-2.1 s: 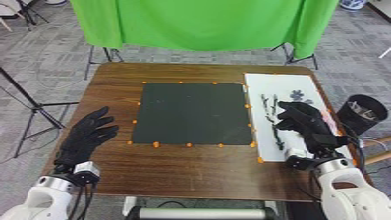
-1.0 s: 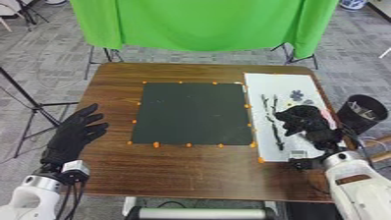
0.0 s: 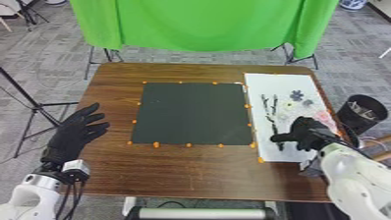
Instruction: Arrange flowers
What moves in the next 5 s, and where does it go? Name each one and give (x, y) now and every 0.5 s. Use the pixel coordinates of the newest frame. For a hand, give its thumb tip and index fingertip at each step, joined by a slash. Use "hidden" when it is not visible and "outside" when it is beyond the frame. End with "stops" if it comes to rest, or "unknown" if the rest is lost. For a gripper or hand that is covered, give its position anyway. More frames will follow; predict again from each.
short green sprig: (277, 137) (277, 137) (277, 137) (277, 134) (276, 131) (253, 122) (215, 109) (181, 114) (164, 124) (161, 130) (162, 131)
left black-gloved robot hand: (107, 131)/(109, 124) (109, 131)/(111, 125) (109, 131)/(111, 125) (108, 132)/(111, 126) (108, 132)/(110, 126) (99, 133)/(102, 127) (85, 135)/(89, 128) (97, 129)/(101, 122) (113, 120)/(118, 115) (117, 117)/(121, 111) (122, 116)/(126, 111)
right black-gloved robot hand: (271, 139)/(291, 131) (271, 142)/(287, 137) (272, 142)/(282, 143) (272, 138)/(279, 141) (271, 134)/(276, 140) (248, 125)/(253, 132) (210, 114)/(216, 120) (177, 117)/(181, 123) (160, 126)/(164, 131) (156, 130)/(161, 134) (156, 130)/(161, 134)

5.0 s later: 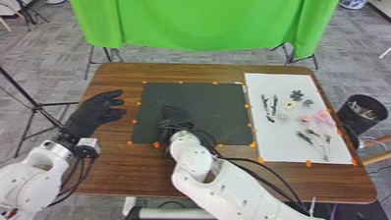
branched sprig with light green tips: (316, 142) (316, 142) (316, 142) (316, 142) (316, 142) hidden (316, 142) (316, 142) (315, 139) (302, 122) (274, 109)
left black-gloved robot hand: (122, 116)/(126, 111) (125, 114)/(129, 109) (116, 120)/(120, 114) (106, 126)/(111, 119) (102, 130)/(106, 124) (101, 132)/(105, 125) (100, 133)/(104, 127) stops
right black-gloved robot hand: (156, 130)/(161, 134) (154, 129)/(162, 131) (163, 116)/(176, 115) (172, 102)/(189, 98) (224, 96)/(243, 92) (280, 117)/(302, 112) (310, 137)/(335, 131) (309, 151)/(327, 144) (311, 147)/(320, 148) (302, 129)/(311, 131) (276, 116)/(285, 119)

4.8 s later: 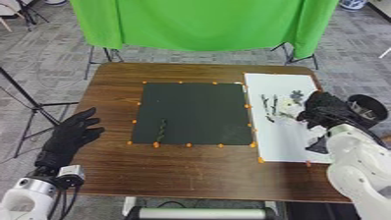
branched sprig with light green tips: (294, 111) (243, 106) (208, 106) (195, 116) (190, 123) (190, 128) stops
left black-gloved robot hand: (100, 135)/(104, 129) (101, 135)/(105, 128) (104, 134)/(108, 127) (108, 132)/(112, 126) (110, 131)/(114, 125) (110, 131)/(114, 126) (110, 132)/(114, 126) (108, 133)/(112, 127) (105, 136)/(109, 129) stops
right black-gloved robot hand: (297, 118)/(305, 120) (245, 112)/(254, 116) (209, 113)/(217, 117) (194, 122)/(201, 127) (187, 130)/(193, 134) (184, 133)/(192, 136) (179, 126)/(193, 129) (190, 116)/(207, 117) (223, 100)/(243, 97) (251, 106)/(269, 102) (260, 112)/(272, 109)

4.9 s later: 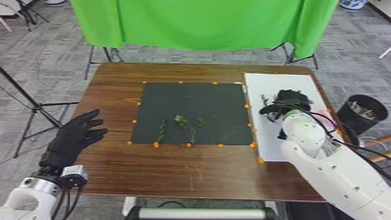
forked dark green sprig: (269, 108) (269, 107) (268, 106) (262, 104) (248, 99) (236, 105) (226, 118) (219, 126) stops
right black-gloved robot hand: (260, 112)/(272, 109) (261, 111)/(270, 111) (262, 111)/(268, 113) (257, 109)/(263, 113) (245, 104)/(252, 109) (234, 111)/(241, 115) (224, 124)/(231, 128) (218, 132)/(224, 136) (217, 133)/(223, 136) (218, 132)/(227, 134) (221, 122)/(235, 121)

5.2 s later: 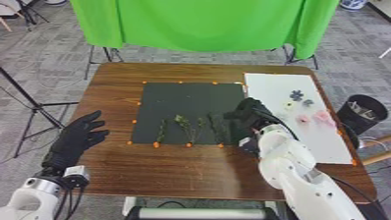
pale blue-white flower: (282, 117) hidden (282, 117) hidden hidden hidden (158, 113) (151, 116) (139, 122) (143, 123) (145, 125)
left black-gloved robot hand: (104, 138)/(109, 131) (103, 139)/(107, 132) (102, 139)/(106, 132) (102, 138)/(106, 131) (100, 135)/(105, 129) (97, 132)/(102, 125) (95, 128)/(99, 121) (96, 124)/(100, 116) (101, 120)/(104, 111) (102, 119)/(106, 110) (104, 119)/(107, 110)
right black-gloved robot hand: (224, 115)/(239, 113) (264, 113)/(279, 103) (278, 122)/(288, 112) (278, 121)/(284, 117) (253, 120)/(258, 117) (213, 117)/(216, 114) (173, 115)/(174, 111) (148, 116)/(148, 111) (135, 119)/(134, 114) (139, 121)/(137, 115) (141, 123)/(139, 116)

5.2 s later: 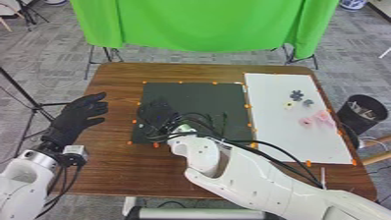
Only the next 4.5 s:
pale blue-white flower: (145, 125) hidden hidden (153, 125) stops
left black-gloved robot hand: (104, 119)/(108, 110) (105, 119)/(109, 110) (104, 120)/(107, 110) (94, 126)/(97, 117) (92, 133)/(95, 124) (92, 135)/(95, 126) (92, 135)/(95, 126) (92, 136)/(95, 126) (94, 135)/(97, 125) (97, 132)/(100, 123)
right black-gloved robot hand: (142, 124)/(139, 117) (145, 124)/(138, 111) (144, 120)/(138, 106) (195, 98)/(201, 83) (273, 102)/(283, 87) (298, 120)/(307, 106) (299, 124)/(306, 116) (281, 112)/(284, 108) (232, 99)/(232, 93) (179, 98)/(177, 91)

